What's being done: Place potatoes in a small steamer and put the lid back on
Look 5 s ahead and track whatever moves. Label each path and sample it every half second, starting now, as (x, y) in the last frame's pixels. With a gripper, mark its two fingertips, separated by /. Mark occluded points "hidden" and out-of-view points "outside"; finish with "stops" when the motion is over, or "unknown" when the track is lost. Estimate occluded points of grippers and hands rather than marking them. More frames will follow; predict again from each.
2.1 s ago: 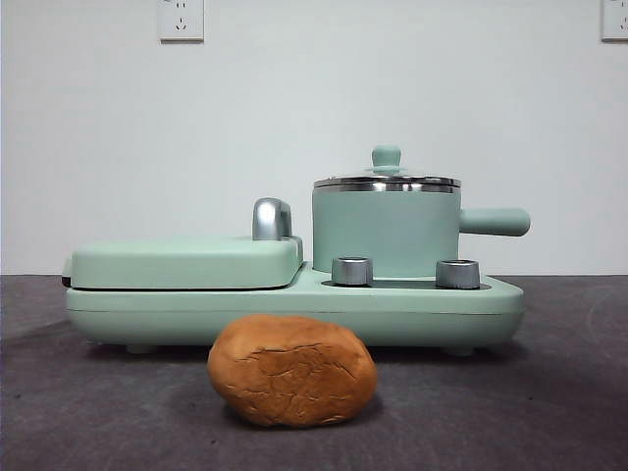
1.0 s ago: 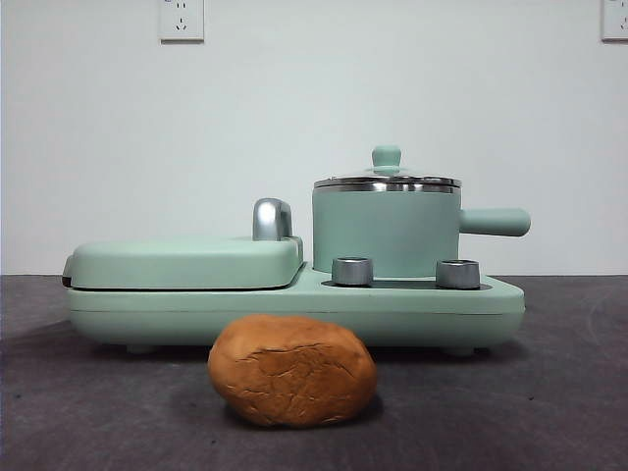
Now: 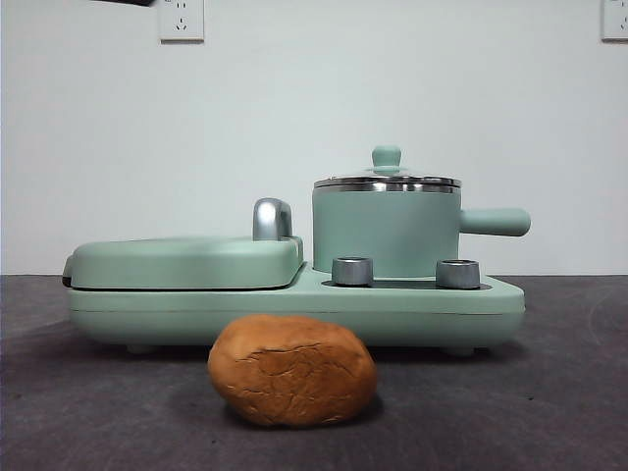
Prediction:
glass lid with green knob: (387, 175) (387, 175) (387, 175) (387, 175) (387, 175) (387, 175) (387, 174) (389, 162) (386, 100) (338, 22) (245, 7)
left gripper: (153, 3)/(185, 0) (264, 46)/(299, 34) (347, 82)/(383, 73) (373, 139)/(407, 134) (378, 160)/(412, 156) (389, 162)/(408, 158) (396, 162)/(405, 159) (398, 150)/(407, 146) (393, 82)/(402, 78) (365, 2)/(376, 0) outside

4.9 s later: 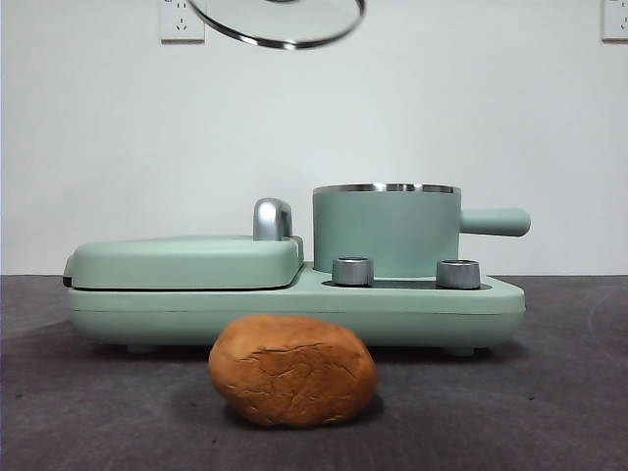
brown potato: (292, 370) (292, 370) (292, 370) (292, 370) (292, 370) (292, 374) (376, 258) (422, 72) (398, 119) (386, 175) hidden
glass lid with green knob: (277, 4) (123, 18) (29, 4) (18, 16) stops
right gripper: outside outside (404, 97)/(423, 108) (291, 249)/(316, 245) (265, 345)/(299, 332) (272, 375)/(311, 355) (349, 243)/(392, 236) (394, 52)/(440, 55) (374, 106)/(410, 107) (364, 166)/(391, 166) (363, 203)/(387, 203)

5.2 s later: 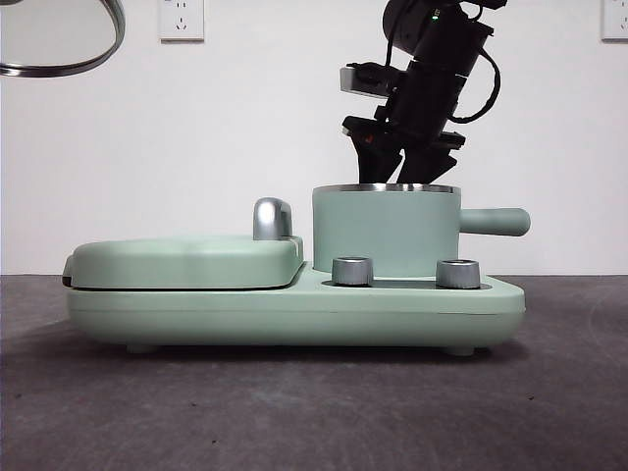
glass lid with green knob: (18, 17) (18, 17) (18, 17) (20, 17) (102, 31) (232, 78) (310, 104) (370, 121) (378, 158) (384, 172) (386, 173)
left gripper: outside outside outside outside (147, 12)/(165, 2) (247, 57)/(263, 48) (321, 86)/(334, 78) (378, 106)/(388, 100) (387, 145)/(396, 140) (393, 160)/(402, 156) (394, 162)/(404, 157)
right gripper: (364, 209)/(387, 209) (367, 129)/(409, 135) (454, 41)/(499, 54) (592, 71)/(625, 78) outside outside outside outside outside outside outside

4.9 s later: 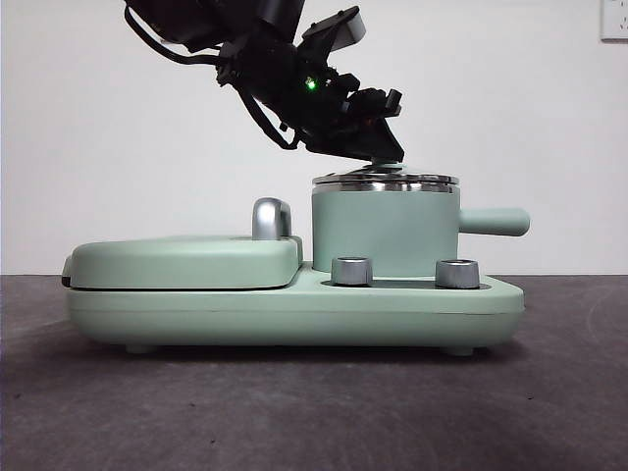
left gripper: (394, 161)/(403, 157) (394, 164)/(404, 159) (377, 161)/(410, 159) (351, 123)/(391, 116) (279, 72)/(320, 55) (164, 82)/(208, 57) (55, 95)/(105, 60) (1, 81)/(27, 60) (0, 86)/(6, 64) (0, 82)/(5, 59) outside

